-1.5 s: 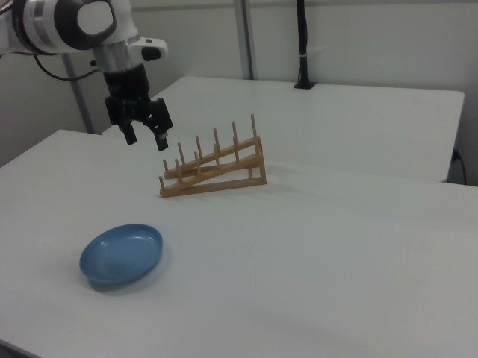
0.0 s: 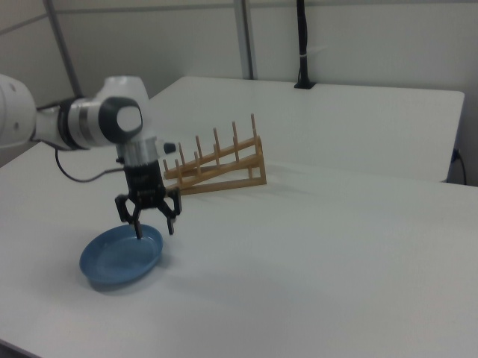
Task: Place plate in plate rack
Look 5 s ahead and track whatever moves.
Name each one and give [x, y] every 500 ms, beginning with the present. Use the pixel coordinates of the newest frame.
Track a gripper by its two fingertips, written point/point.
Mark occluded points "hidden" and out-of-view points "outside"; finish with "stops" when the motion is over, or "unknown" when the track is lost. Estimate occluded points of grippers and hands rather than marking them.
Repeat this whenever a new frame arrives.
blue plate: [121, 254] [123, 252] [126, 250] [131, 224] [149, 166] [183, 110] [198, 98] [203, 108] [208, 117] [209, 129] [209, 134]
gripper: [172, 234]/[143, 237] [173, 251]/[154, 254] [166, 250]/[163, 251] [169, 221]/[167, 222] [173, 151]/[171, 151] [196, 99]/[195, 99] [219, 94]/[218, 94] [211, 111]/[210, 111] [212, 115]/[211, 115] [211, 125]/[210, 125] [213, 127]/[207, 128]

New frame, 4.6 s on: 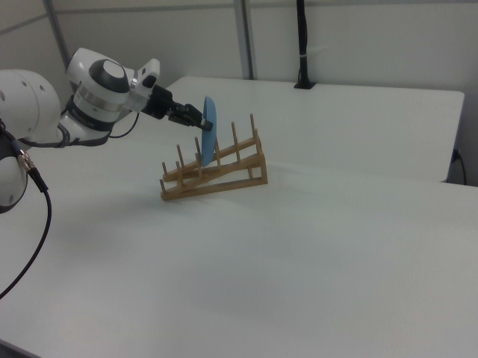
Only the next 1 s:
gripper: [212, 127]/[210, 128] [213, 125]/[204, 126] [198, 115]/[184, 112]

